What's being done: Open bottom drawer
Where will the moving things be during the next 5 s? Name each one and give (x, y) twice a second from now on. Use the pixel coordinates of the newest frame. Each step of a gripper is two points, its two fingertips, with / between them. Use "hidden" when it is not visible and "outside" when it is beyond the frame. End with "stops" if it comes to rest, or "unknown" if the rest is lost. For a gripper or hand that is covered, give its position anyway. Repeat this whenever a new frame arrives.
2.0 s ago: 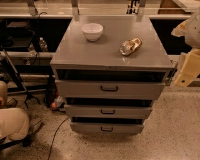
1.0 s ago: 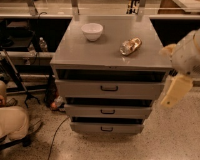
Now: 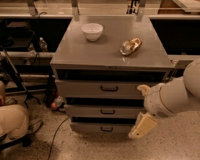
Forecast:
robot gripper with yellow fingers: (138, 88)/(131, 137) (135, 95)/(130, 141) (130, 105)/(129, 147) (130, 111)/(130, 147) (131, 114)/(131, 148) (131, 115)/(133, 148) (132, 114)/(135, 146) (135, 118)/(138, 149) (137, 121)/(140, 151) (137, 123)/(140, 152) (137, 126)/(141, 153)

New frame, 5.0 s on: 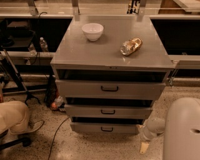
grey drawer with black handle: (107, 126) (107, 126) (107, 126) (107, 126) (107, 126) (107, 126) (107, 126) (107, 126) (107, 127) (107, 132) (107, 138)
robot gripper with yellow fingers: (137, 126)/(141, 153) (134, 126)/(139, 153) (129, 125)/(136, 151) (126, 123)/(133, 149) (122, 121)/(130, 146) (122, 119)/(129, 144) (124, 119)/(129, 142) (124, 121)/(127, 140) (125, 124)/(127, 138) (128, 135)/(129, 144) (130, 147)/(132, 153)

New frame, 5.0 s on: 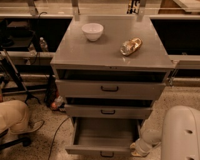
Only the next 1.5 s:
robot gripper with yellow fingers: (130, 147)/(132, 153) (131, 152)/(132, 159) stops

